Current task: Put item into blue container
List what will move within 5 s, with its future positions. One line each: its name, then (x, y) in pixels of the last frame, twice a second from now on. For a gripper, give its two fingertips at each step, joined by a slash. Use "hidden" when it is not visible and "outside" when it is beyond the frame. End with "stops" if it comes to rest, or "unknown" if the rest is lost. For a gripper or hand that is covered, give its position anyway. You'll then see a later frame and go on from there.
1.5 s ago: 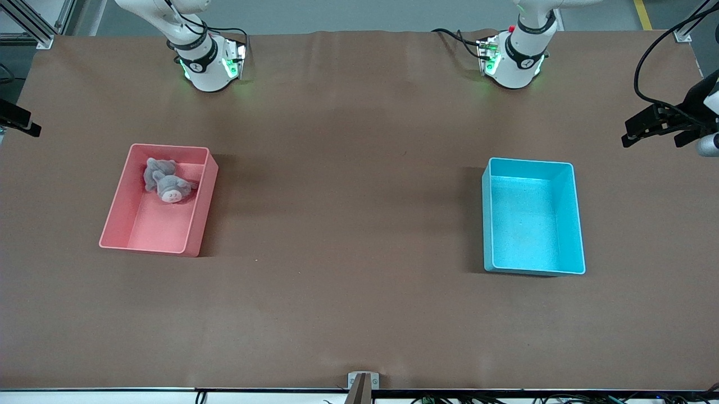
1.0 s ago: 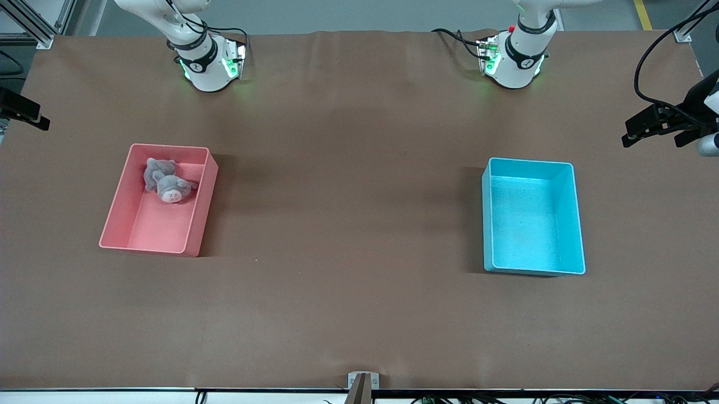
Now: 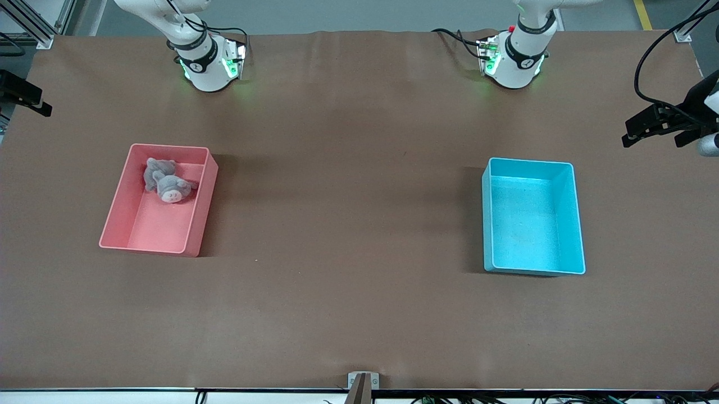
grey plush toy with white patch: (174, 189) (174, 189) (174, 189) (174, 189) (174, 189) (174, 189) (174, 189) (176, 186) (182, 183) (239, 182) (295, 182)
robot's right gripper: (2, 113)/(50, 112) (10, 111)/(57, 112) (16, 122)/(61, 124) (47, 174)/(84, 179) (116, 188)/(142, 196) (151, 182)/(175, 193) (158, 182)/(181, 193) (171, 183)/(185, 190) (167, 181)/(173, 184) (184, 177)/(189, 182) (287, 177)/(291, 182)

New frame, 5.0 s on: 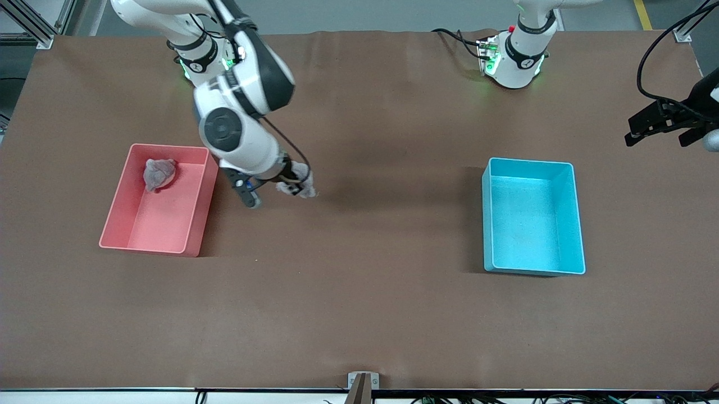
grey plush toy with white patch: (298, 182) (320, 189) (342, 196) (349, 196) (345, 190) stops
robot's left gripper: (629, 143)/(679, 142) (621, 147)/(670, 148) (605, 156)/(653, 157) (589, 158)/(635, 161) (536, 157)/(576, 161) (407, 173)/(445, 171) (352, 181)/(385, 178) (344, 192)/(374, 188) (339, 195)/(368, 191) (333, 192)/(360, 188) (334, 192)/(359, 188)
robot's right gripper: (291, 176)/(295, 182) (330, 184)/(334, 189) (349, 187)/(354, 197) (321, 180)/(335, 206) (230, 175)/(255, 197) (135, 174)/(165, 188) (129, 174)/(155, 185) (139, 169)/(164, 179) (149, 169)/(170, 178) (157, 172)/(165, 176) (137, 178)/(144, 181)

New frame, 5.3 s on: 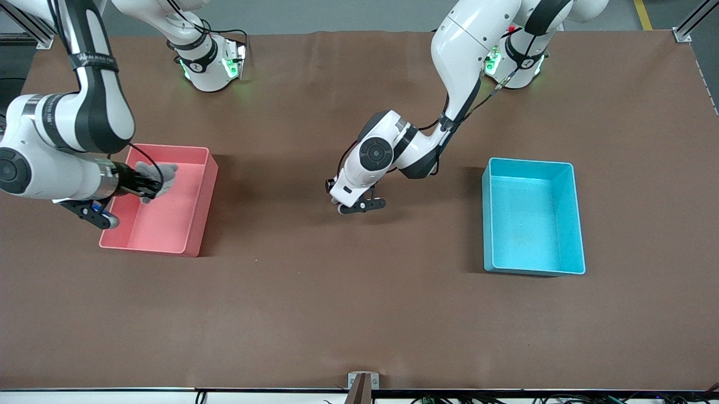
grey plush toy with white patch: (345, 190) hidden hidden hidden hidden (526, 211) (537, 213) (535, 216) stops
grey plush toy: (155, 181) (203, 183) (251, 186) (300, 189) (341, 192) (352, 194) (348, 198) stops
robot's left gripper: (334, 190)/(356, 187) (338, 190)/(351, 188) (346, 189)/(350, 188) (416, 196)/(421, 196) (490, 200)/(495, 201) (537, 204)/(541, 205) (535, 207)/(539, 208) (536, 211)/(540, 212) (529, 210)/(547, 216) (527, 202)/(561, 213) (460, 187)/(496, 191)
robot's right gripper: (153, 180)/(160, 184) (201, 182)/(207, 187) (251, 183)/(256, 188) (296, 186)/(300, 191) (342, 190)/(345, 195) (351, 191)/(354, 196) (345, 192)/(349, 200) (312, 187)/(328, 212) (243, 185)/(268, 210) (149, 193)/(181, 209) (61, 195)/(99, 202)

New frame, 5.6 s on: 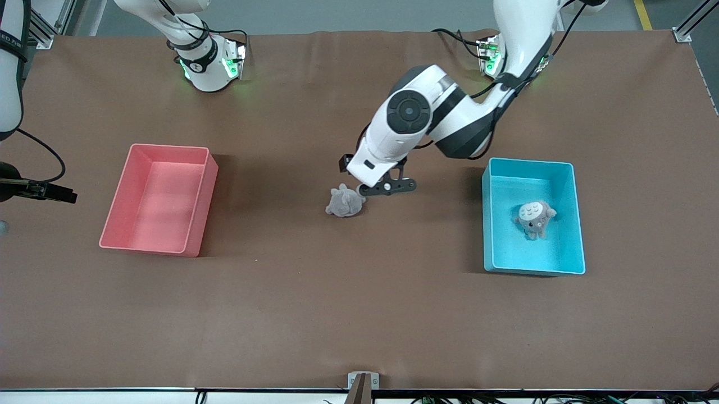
robot's left gripper: (350, 172)/(384, 168) (333, 184)/(363, 179) (332, 195)/(363, 190) (335, 204)/(364, 200) (337, 207)/(366, 202) (334, 208)/(363, 203) (332, 208)/(360, 204) (334, 209)/(357, 206) (339, 211)/(346, 210) (350, 205)/(358, 204) (405, 186)/(413, 186)
robot's right gripper: (31, 192)/(73, 198) (30, 191)/(68, 198) (24, 196)/(65, 201) (44, 187)/(85, 191) (45, 184)/(86, 189) (35, 187)/(76, 191) (33, 178)/(74, 181) (28, 172)/(70, 175) (31, 171)/(74, 173) (21, 151)/(65, 153) (14, 130)/(60, 131)

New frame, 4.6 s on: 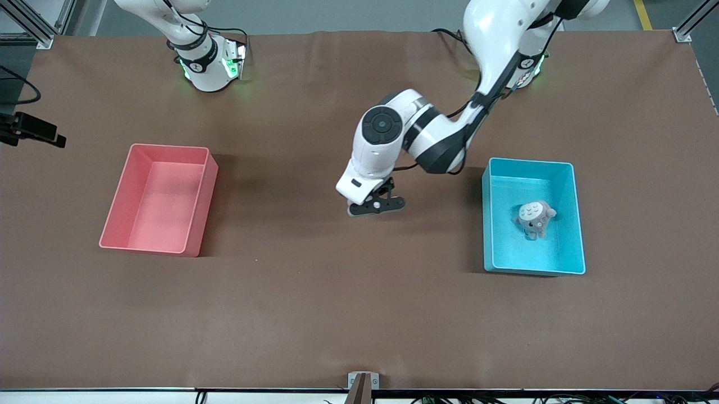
grey plush toy: hidden hidden hidden hidden (519, 188) (515, 197) (516, 207) stops
robot's left gripper: (359, 200)/(366, 199) (429, 185)/(437, 185) (500, 180)/(508, 181) (518, 185)/(525, 186) (516, 196)/(523, 198) (509, 205)/(516, 207) (511, 207)/(532, 211) (535, 185)/(572, 191) (556, 156)/(597, 160) (609, 128)/(655, 128) (619, 131)/(667, 131)
robot's right gripper: (20, 142)/(64, 144) (13, 128)/(59, 129) (4, 122)/(53, 123) outside/(47, 110) (2, 105)/(51, 106) (7, 108)/(55, 108) (6, 112)/(55, 108) (6, 112)/(55, 108) (9, 108)/(57, 105) stops

